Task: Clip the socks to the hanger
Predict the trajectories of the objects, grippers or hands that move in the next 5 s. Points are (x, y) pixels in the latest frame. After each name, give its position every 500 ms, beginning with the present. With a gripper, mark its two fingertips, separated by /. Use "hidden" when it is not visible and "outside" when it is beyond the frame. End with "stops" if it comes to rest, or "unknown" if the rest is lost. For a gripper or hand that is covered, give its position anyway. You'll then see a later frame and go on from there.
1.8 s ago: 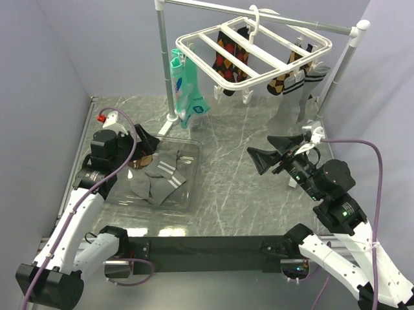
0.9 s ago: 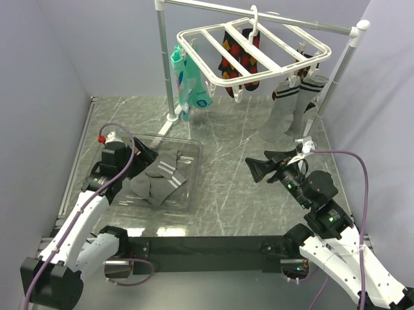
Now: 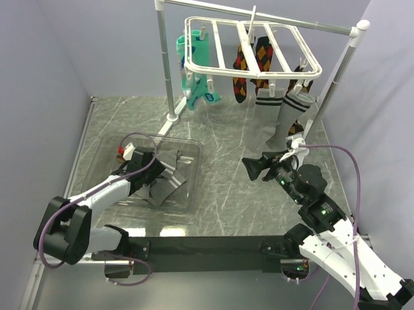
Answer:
white clip hanger: (250, 50) (245, 51) stops
robot's left gripper: (153, 176)/(163, 167) (160, 170)/(164, 166) (161, 171)/(166, 167) (162, 164)/(162, 164) (154, 154)/(154, 154) (144, 175)/(155, 165) (151, 168)/(159, 161) (178, 109)/(187, 111) (188, 79)/(199, 84) (194, 68)/(200, 72) (196, 72)/(197, 73)
robot's right gripper: (243, 158)/(261, 153) (239, 158)/(257, 153) (238, 158)/(256, 153) (232, 161)/(247, 154) (199, 173)/(210, 158) (194, 164)/(210, 152) (222, 140)/(243, 135) (263, 116)/(285, 120) (263, 116)/(285, 119) (261, 117)/(283, 119) (252, 119)/(273, 116)

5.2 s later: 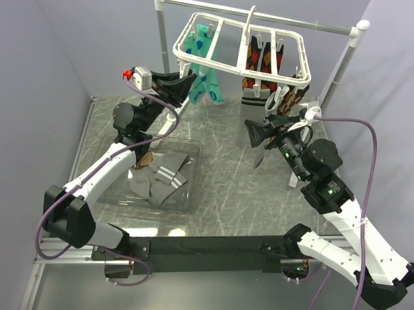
robot's left gripper: (192, 71)/(196, 74) (194, 74)/(196, 76) (195, 78)/(197, 80) (203, 84)/(205, 86) (209, 92)/(210, 94) (211, 95)/(211, 97) (213, 95)/(213, 97) (214, 96)/(214, 98) (210, 93)/(213, 100) (173, 101)/(185, 105) (190, 109)/(201, 116)
robot's right gripper: (247, 119)/(268, 114) (243, 119)/(263, 113) (224, 106)/(240, 95) (211, 104)/(225, 92) (199, 92)/(215, 82) (195, 91)/(209, 80) (193, 87)/(206, 81) (198, 83)/(205, 81) (200, 83)/(205, 81) (204, 84)/(209, 83) (205, 81)/(210, 80)

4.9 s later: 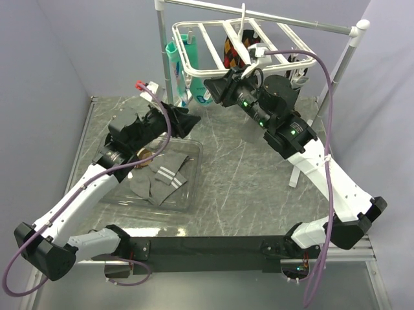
robot's left gripper: (188, 110)/(199, 116) (199, 101)/(210, 108) (196, 103)/(210, 108) (155, 142)/(168, 137) (145, 165)/(154, 157) (150, 173)/(158, 166) (153, 176)/(160, 169) (158, 169)/(158, 169) (150, 165)/(155, 160) (152, 180)/(160, 173) (157, 179)/(164, 174)
robot's right gripper: (206, 80)/(211, 79) (204, 84)/(210, 83) (205, 83)/(211, 82) (206, 85)/(212, 84) (208, 88)/(214, 87) (209, 91)/(215, 90) stops

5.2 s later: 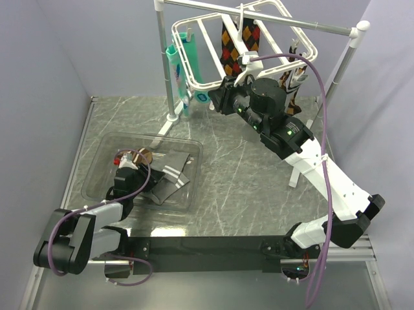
grey sock with white stripes: (173, 164) (174, 164) (172, 163) (162, 159) (163, 162) (171, 166) (184, 169) (189, 170) (187, 169) stops
robot's left gripper: (159, 177)/(164, 173) (161, 178)/(166, 175) (164, 170)/(164, 170) (152, 148)/(152, 148) (161, 148)/(161, 148) (179, 166)/(179, 166) (205, 177)/(205, 177) (208, 173)/(215, 176) (203, 180)/(212, 188) (197, 183)/(207, 193) (195, 181)/(203, 191)

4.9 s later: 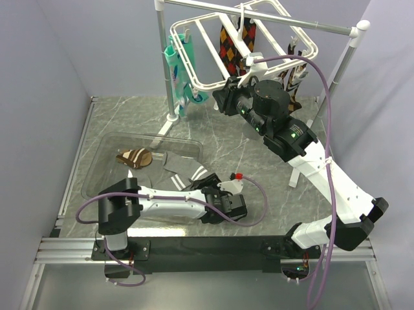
white clip hanger: (242, 43) (242, 43) (242, 43) (242, 43) (242, 44) (241, 45) (243, 43) (248, 40) (254, 41) (259, 45) (261, 46)
grey sock with white stripes: (186, 168) (186, 168) (186, 168) (184, 168) (182, 167) (189, 146) (201, 127) (200, 124) (204, 123) stops
robot's left gripper: (195, 181)/(204, 191) (196, 179)/(202, 187) (199, 181)/(200, 182) (198, 172)/(199, 172) (187, 158)/(188, 158) (190, 135)/(191, 135) (199, 118)/(200, 118) (202, 112)/(203, 112) (203, 108)/(204, 108) stops
robot's right gripper: (215, 92)/(221, 91) (215, 92)/(221, 91) (215, 92)/(221, 91) (215, 92)/(221, 91) (214, 91)/(220, 90) (211, 87)/(217, 86) (210, 86)/(216, 85) (210, 83)/(216, 83) (209, 81)/(216, 82) (211, 79)/(217, 80) (212, 78)/(218, 79)

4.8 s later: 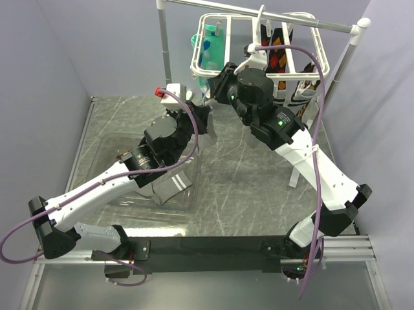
grey sock with white stripes: (206, 125) (203, 123) (206, 121) (207, 120) (209, 118) stops

